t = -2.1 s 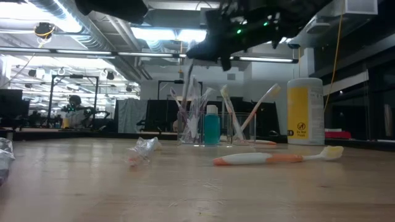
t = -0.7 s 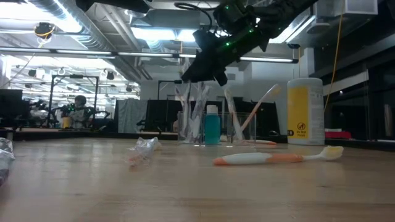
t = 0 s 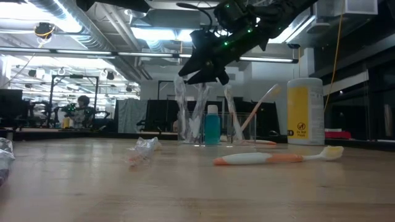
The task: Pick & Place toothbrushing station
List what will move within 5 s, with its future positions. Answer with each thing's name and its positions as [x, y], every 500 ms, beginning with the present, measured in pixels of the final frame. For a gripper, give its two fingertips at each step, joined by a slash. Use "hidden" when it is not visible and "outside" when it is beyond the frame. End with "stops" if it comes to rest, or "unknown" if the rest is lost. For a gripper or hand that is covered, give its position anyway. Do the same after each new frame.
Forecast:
wrapped orange toothbrush: [143, 151] [143, 151] [143, 151] [146, 151] [161, 152] [172, 151] [197, 142] [252, 92] [256, 82] [247, 87] [245, 102]
robot's left gripper: [148, 10]/outside [92, 90]/[102, 85] [123, 108]/[136, 100] [130, 146]/[144, 138] [172, 148]/[179, 141] [183, 146]/[192, 137] [208, 135]/[209, 134] [259, 52]/[259, 52] [251, 37]/[251, 37] [247, 54]/[247, 54] [242, 70]/[246, 68]
robot's right gripper: [181, 75]/[189, 83] [180, 51]/[187, 70] [226, 17]/[235, 56] outside outside outside outside outside outside outside outside

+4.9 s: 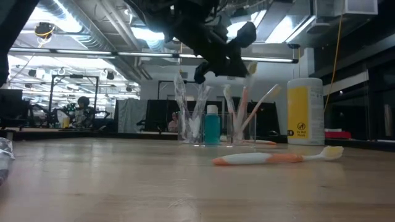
wrapped orange toothbrush: [244, 101] [249, 109] stops
wrapped dark purple toothbrush: [2, 161] [2, 161] [2, 161] [2, 161] [2, 161] [26, 157] [114, 94] [161, 77] [189, 69] [201, 74] [199, 96]
robot's left gripper: [245, 76]/[246, 75] [219, 57]/[228, 51] [110, 80]/[128, 75] outside/[18, 88] outside/[21, 141] [27, 160]/[44, 160] [145, 90]/[145, 90] [166, 40]/[166, 39] [195, 48]/[195, 48] [200, 50]/[200, 50] [202, 81]/[202, 81]

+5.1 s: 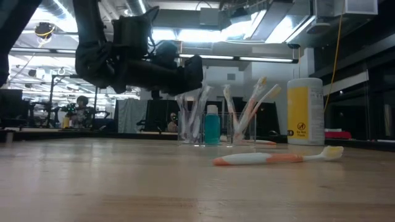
orange and white toothbrush: [278, 158] [278, 158] [278, 158] [277, 158] [276, 158] [274, 157] [284, 159] [271, 160] [265, 160] stops
robot's left gripper: [201, 85]/[201, 85] [192, 87]/[194, 87] [188, 68]/[196, 67] [188, 73]/[192, 67] [238, 116]/[246, 109] [242, 169]/[251, 167] [240, 180]/[240, 179] [239, 152]/[239, 152] [238, 133]/[249, 124] [239, 138]/[251, 128] [229, 167]/[240, 164]

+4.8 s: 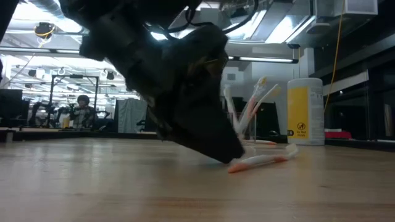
orange and white toothbrush: [264, 160] [267, 160] [267, 160] [257, 159] [244, 157] [248, 160] [252, 163] [229, 159] [207, 152] [200, 153] [200, 153]
robot's left gripper: [224, 166]/[234, 162] [244, 152]/[252, 147] [319, 104]/[334, 86] [274, 186]/[288, 180] [302, 91]/[316, 73] [231, 144]/[239, 144] [270, 107]/[285, 94] [262, 168]/[279, 159] [216, 145]/[227, 145] [194, 135]/[203, 138] [200, 139]/[209, 141]

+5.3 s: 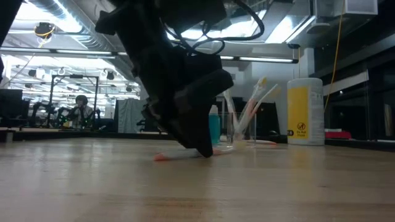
orange and white toothbrush: [200, 153] [202, 152] [215, 128] [225, 67] hidden hidden hidden hidden hidden hidden [245, 56]
robot's left gripper: [196, 159]/[206, 162] [192, 166]/[198, 167] [210, 157]/[211, 157] [237, 57]/[238, 56] outside outside outside outside outside outside outside
robot's right gripper: outside outside outside outside outside outside outside outside outside [249, 5]/[249, 5] [244, 41]/[244, 41]

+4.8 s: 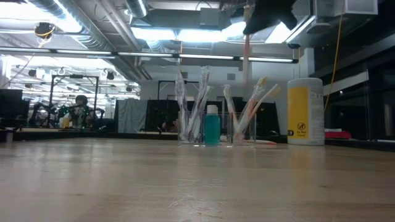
orange and white toothbrush: [246, 47] [243, 75] [240, 97] [236, 104] [235, 107] stops
robot's right gripper: [245, 33]/[246, 33] [239, 55]/[239, 55] [235, 80]/[236, 80] [232, 86]/[240, 90] [239, 32]/[245, 40] [245, 25]/[248, 29] [241, 61]/[245, 64] [240, 100]/[245, 102] [241, 121]/[245, 123] [238, 128]/[241, 129] [239, 138]/[243, 139]

